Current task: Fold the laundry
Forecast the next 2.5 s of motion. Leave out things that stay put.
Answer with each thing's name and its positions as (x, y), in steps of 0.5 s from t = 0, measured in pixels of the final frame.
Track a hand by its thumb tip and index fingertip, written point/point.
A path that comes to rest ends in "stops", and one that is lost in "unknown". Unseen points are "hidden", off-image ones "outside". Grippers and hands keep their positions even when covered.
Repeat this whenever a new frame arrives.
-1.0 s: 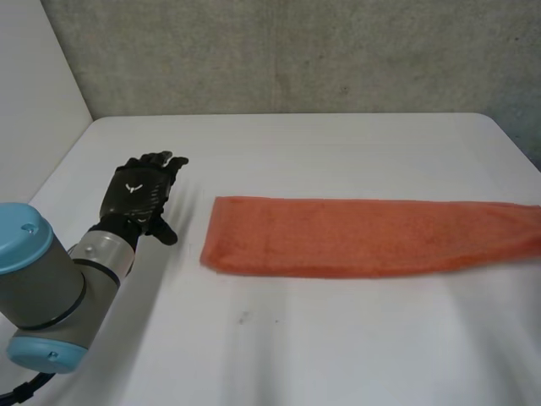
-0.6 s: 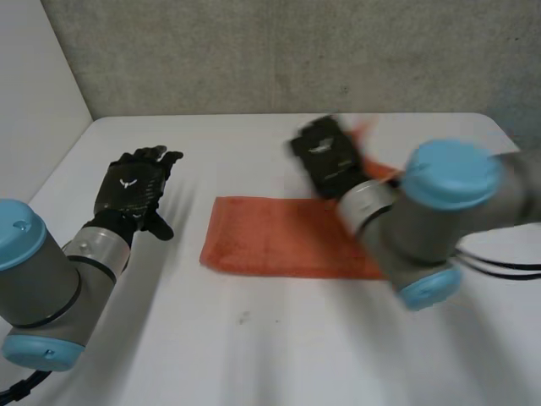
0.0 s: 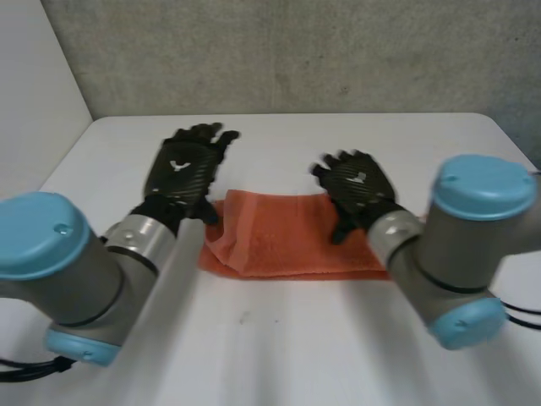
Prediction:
orange towel: (309, 236) (290, 233) (249, 231) (252, 233) (252, 233) (242, 232)
left robot hand: (215, 221)/(238, 134) (210, 246)/(224, 170) (174, 245)/(184, 166) (196, 211)/(204, 128) (264, 248)/(284, 175) (217, 271)/(230, 205)
right robot hand: (335, 240)/(314, 170) (369, 221)/(353, 174) (232, 240)/(207, 206) (274, 213)/(261, 136) (318, 236)/(310, 173) (278, 253)/(265, 194)

